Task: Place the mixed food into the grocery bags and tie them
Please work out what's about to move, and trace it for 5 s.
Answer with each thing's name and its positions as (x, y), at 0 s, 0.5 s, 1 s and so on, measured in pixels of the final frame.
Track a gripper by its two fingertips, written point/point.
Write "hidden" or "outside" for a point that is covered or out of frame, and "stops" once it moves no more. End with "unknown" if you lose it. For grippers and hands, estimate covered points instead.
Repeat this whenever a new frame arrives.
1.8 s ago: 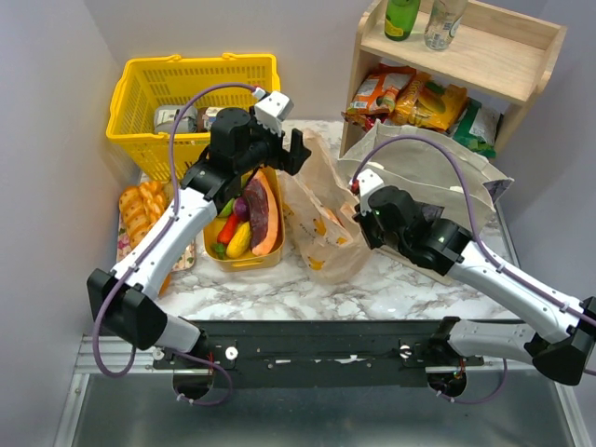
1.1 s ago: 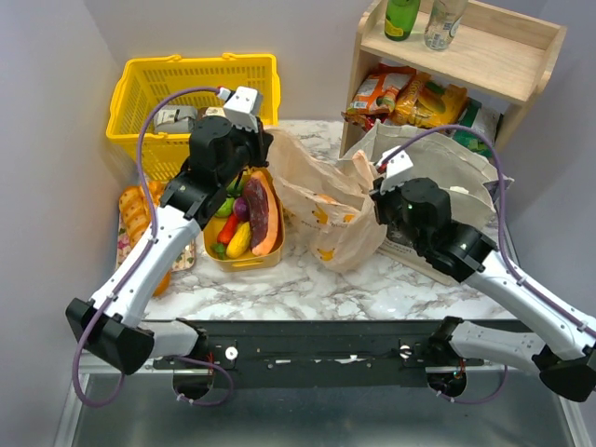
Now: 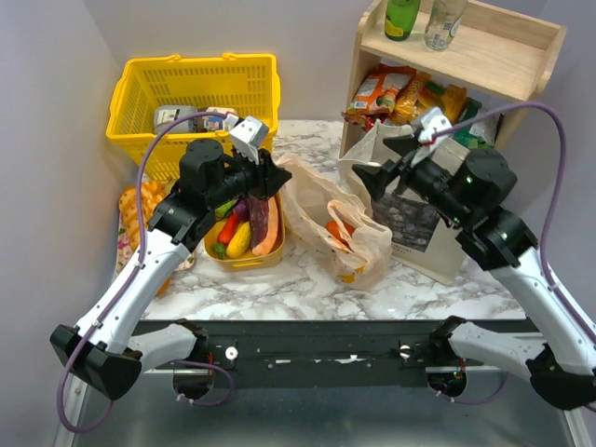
banana-print plastic bag: (336, 226) (338, 228) (339, 229) (339, 229) (343, 233) (349, 243) (353, 249) (352, 252) (345, 253) stops
robot's left gripper: (285, 169)/(291, 173) (244, 156)/(272, 174) (242, 155)/(267, 175) (248, 155)/(270, 177) (291, 155)/(306, 188) (343, 177)/(343, 210) (347, 205)/(345, 232) (342, 218)/(342, 218) (320, 220)/(320, 220) (318, 223)/(318, 223) (318, 227)/(318, 227)
robot's right gripper: (352, 165)/(380, 140) (295, 173)/(313, 142) (291, 176)/(310, 144) (302, 164)/(304, 159) (308, 171)/(308, 171) (323, 185)/(323, 185) (324, 181)/(324, 181) (323, 177)/(324, 176) (346, 200)/(367, 181) (342, 247)/(352, 239) (335, 249)/(348, 241)

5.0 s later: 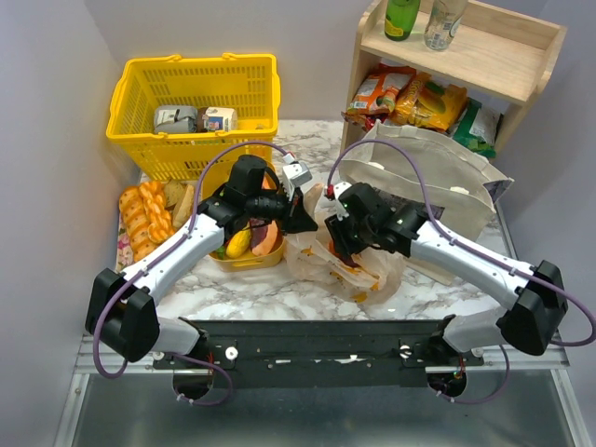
banana-print plastic bag: (344, 254) (342, 254) (342, 253) (341, 256) (341, 258) (342, 259) (343, 259) (343, 256) (341, 245) (339, 246) (344, 240)
robot's left gripper: (318, 227)/(318, 227) (315, 223)/(315, 223) (309, 217)/(309, 217) (315, 233)/(315, 233) (315, 238)/(315, 238) (314, 237)/(314, 237) (316, 236)/(316, 236) (312, 232)/(312, 232) (299, 220)/(299, 220) (296, 216)/(296, 216) (312, 212)/(312, 212)
robot's right gripper: (335, 249)/(348, 241) (346, 239)/(346, 239) (344, 213)/(345, 213) (333, 256)/(343, 249) (333, 265)/(351, 252) (339, 266)/(360, 249) (359, 270)/(382, 252) (378, 254)/(378, 254) (372, 212)/(372, 212) (382, 209)/(382, 209) (374, 196)/(374, 196)

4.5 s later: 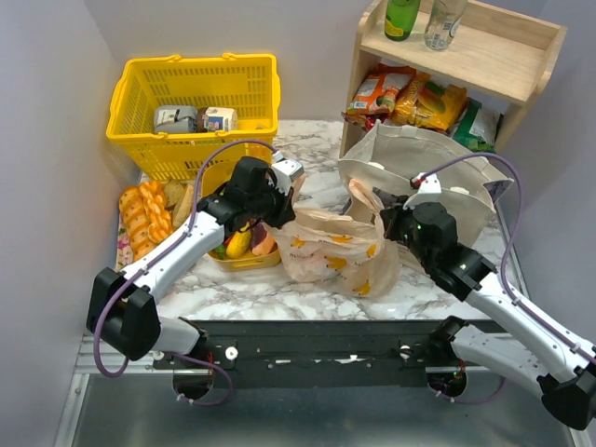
banana-print plastic bag: (339, 247) (344, 240) (343, 240) (343, 242) (346, 242) (346, 249) (346, 251) (346, 252) (346, 255) (347, 259) (347, 260)
robot's left gripper: (295, 216)/(295, 216) (313, 213)/(313, 213) (283, 210)/(283, 210) (301, 211)/(301, 211) (329, 215)/(329, 215) (325, 221)/(330, 229) (322, 221)/(329, 235) (325, 226)/(328, 234) (328, 233)/(328, 233) (332, 243)/(332, 243) (334, 249)/(334, 249)
robot's right gripper: (382, 211)/(382, 211) (371, 197)/(371, 197) (419, 196)/(419, 196) (397, 195)/(397, 195) (362, 199)/(362, 199) (349, 209)/(349, 209) (341, 213)/(341, 213) (341, 218)/(341, 218) (337, 222)/(344, 212) (329, 217)/(339, 193) (324, 208)/(324, 206)

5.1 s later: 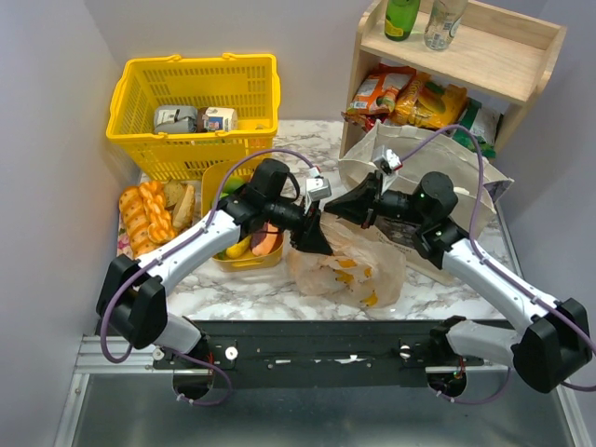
robot's left gripper: (333, 244)/(334, 252) (316, 214)/(325, 239) (318, 211)/(324, 229) (320, 218)/(326, 233) (326, 225)/(326, 225) (334, 201)/(334, 201) (335, 195)/(336, 197) (326, 175)/(338, 190) (344, 183)/(350, 216) (349, 227)/(351, 265) (351, 228)/(352, 266)
robot's right gripper: (326, 205)/(326, 205) (338, 201)/(338, 201) (339, 202)/(339, 202) (339, 203)/(339, 203) (342, 200)/(342, 200) (356, 199)/(356, 199) (365, 197)/(365, 197) (368, 199)/(368, 199) (367, 202)/(367, 202) stops

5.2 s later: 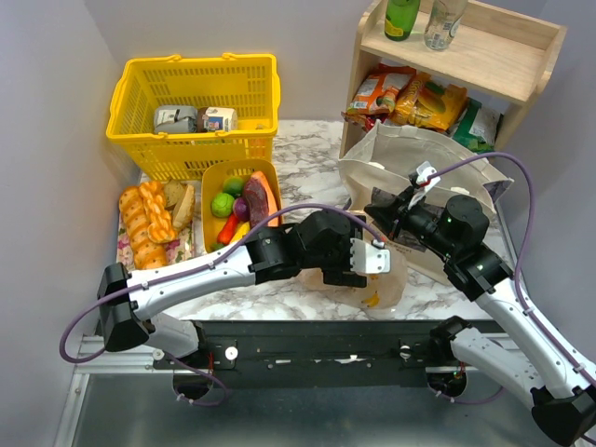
banana-print plastic bag: (349, 258) (350, 258) (352, 259) (352, 260) (350, 261) (349, 263) (350, 264) (350, 264) (349, 267) (349, 270) (349, 272)
robot's left gripper: (353, 231)/(353, 268) (351, 236)/(351, 263) (354, 236)/(354, 238) (354, 233)/(355, 236) (352, 208)/(356, 230) (356, 215)/(358, 243) (356, 214)/(358, 235) (357, 226)/(357, 227) (349, 237)/(349, 237) (344, 237)/(346, 244) (349, 235)/(353, 247)
robot's right gripper: (366, 206)/(366, 206) (366, 206)/(366, 206) (373, 208)/(373, 208) (370, 215)/(370, 215) (369, 219)/(369, 219) (368, 220)/(368, 220) (366, 225)/(366, 225) (357, 236)/(357, 236) (345, 245)/(345, 245) (345, 253)/(345, 253) (346, 254)/(346, 254)

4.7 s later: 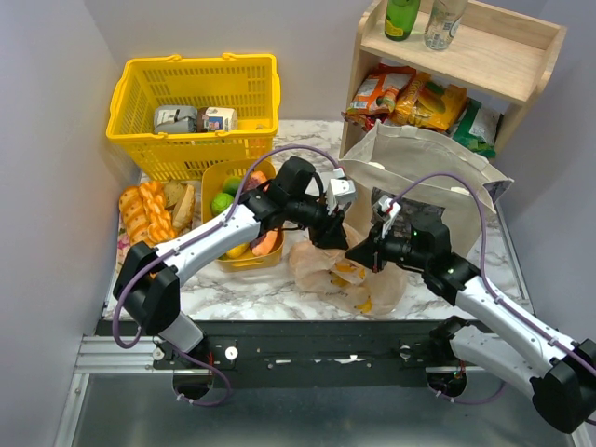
robot's left gripper: (346, 237)/(349, 246) (350, 238)/(354, 249) (353, 248)/(353, 248) (349, 249)/(349, 249) (342, 251)/(342, 251) (340, 251)/(340, 251) (339, 249)/(339, 249) (337, 234)/(342, 256) (350, 229)/(354, 244) (356, 236)/(356, 236) (339, 242)/(339, 242)
robot's right gripper: (346, 254)/(346, 254) (347, 256)/(347, 256) (347, 257)/(347, 257) (345, 247)/(360, 225) (342, 256)/(349, 235) (339, 268)/(343, 256) (337, 259)/(338, 258) (347, 244)/(347, 244) (350, 243)/(350, 243) (353, 248)/(359, 242) (362, 236)/(375, 226)

